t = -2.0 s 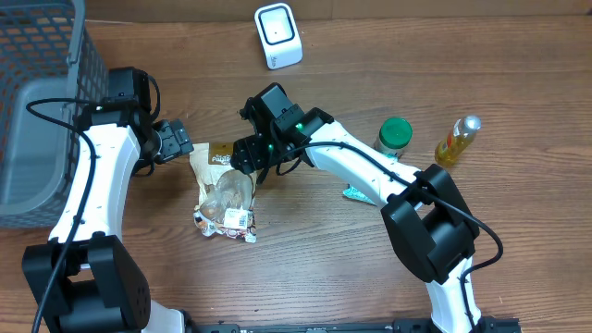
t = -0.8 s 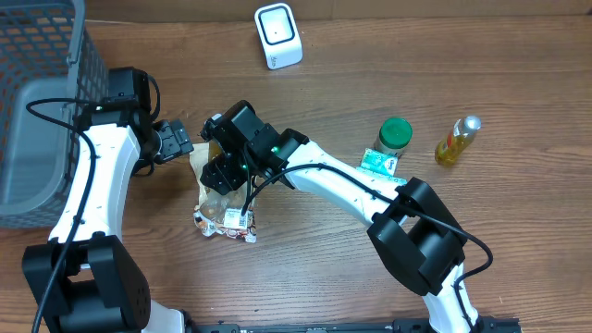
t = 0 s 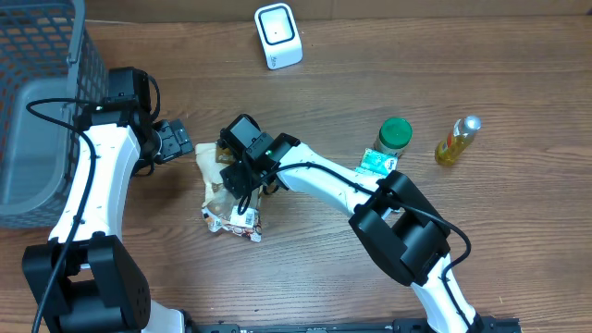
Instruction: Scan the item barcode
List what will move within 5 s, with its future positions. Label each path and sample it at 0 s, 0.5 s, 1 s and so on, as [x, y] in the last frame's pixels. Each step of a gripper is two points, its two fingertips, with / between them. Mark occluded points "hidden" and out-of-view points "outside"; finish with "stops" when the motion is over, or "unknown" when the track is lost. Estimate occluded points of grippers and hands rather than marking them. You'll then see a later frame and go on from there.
beige snack pouch with clear window: [230, 191] [259, 182] [285, 174] [289, 173] [288, 173] [279, 183] [275, 189] stops
robot's right gripper: [241, 182]/[262, 168] [289, 166]/[315, 160] [276, 144]/[317, 129] [294, 144]/[331, 128] [297, 157]/[331, 141] [281, 187]/[312, 174] [284, 209]/[320, 193] [310, 221]/[317, 219] [273, 220]/[283, 218] [239, 196]/[262, 189] [276, 153]/[312, 145]

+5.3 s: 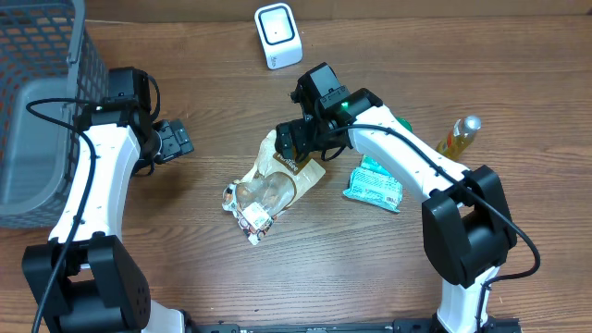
beige snack pouch with clear window: [274, 186] [274, 186] [274, 186] [272, 187] [270, 191] [270, 185] [280, 161] [282, 163] [281, 166] [283, 155] [287, 157]
robot's right gripper: [285, 148]/[323, 138] [287, 148]/[322, 134] [284, 160]/[318, 146] [276, 165]/[308, 147] [274, 173]/[298, 159] [292, 163]/[298, 160] [304, 146]/[304, 146] [302, 151]/[312, 150] [296, 162]/[324, 159] [311, 156]/[311, 156] [314, 151]/[314, 151]

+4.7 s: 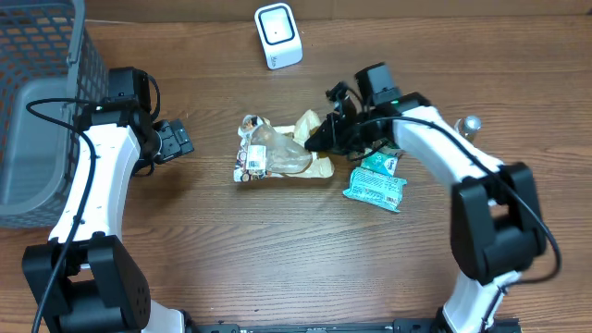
beige snack pouch with clear window: [283, 151] [290, 161] [295, 166] [295, 166] [295, 166] [296, 167] [298, 171] [304, 175] [309, 178] stops
robot's right gripper: [312, 146]/[312, 146] [318, 155]/[318, 155] [323, 160]/[323, 160] [324, 160]/[324, 160] [324, 160]/[324, 160] [324, 161]/[324, 161] [326, 165]/[326, 165] [335, 173]/[335, 173] stops

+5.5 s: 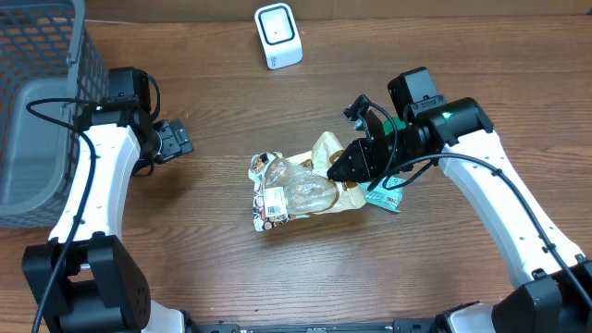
beige snack pouch with clear window: [306, 184] [308, 178] [299, 149] [291, 20] [278, 0] [287, 0] [289, 2] [276, 7] [284, 47] [297, 96] [308, 146]
robot's right gripper: [331, 175]/[331, 175] [332, 169]/[332, 169] [325, 141]/[325, 141] [329, 32]/[329, 32] [305, 5]/[305, 5] [304, 0]/[304, 0] [302, 22]/[302, 22] [284, 36]/[284, 36] [287, 25]/[287, 25] [307, 28]/[307, 28] [326, 144]/[326, 144]

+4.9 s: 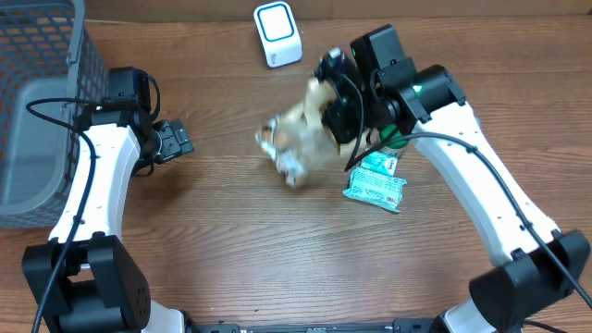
beige snack pouch with clear window: [307, 136] [312, 185] [310, 199] [307, 202] stops
robot's right gripper: [327, 129]/[327, 129] [327, 174]/[327, 174] [326, 183]/[331, 180] [310, 171]/[340, 154] [312, 131]/[350, 120] stops

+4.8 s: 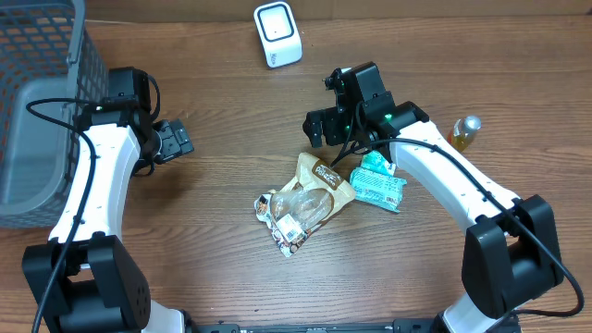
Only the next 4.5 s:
robot's left gripper: [140, 164]/[182, 145] [140, 164]/[182, 145] [107, 147]/[157, 123] [78, 165]/[136, 137] [109, 236]/[159, 209] [123, 264]/[171, 240] [102, 184]/[155, 168] [104, 180]/[165, 181] [129, 181]/[182, 181] [141, 200]/[187, 190]

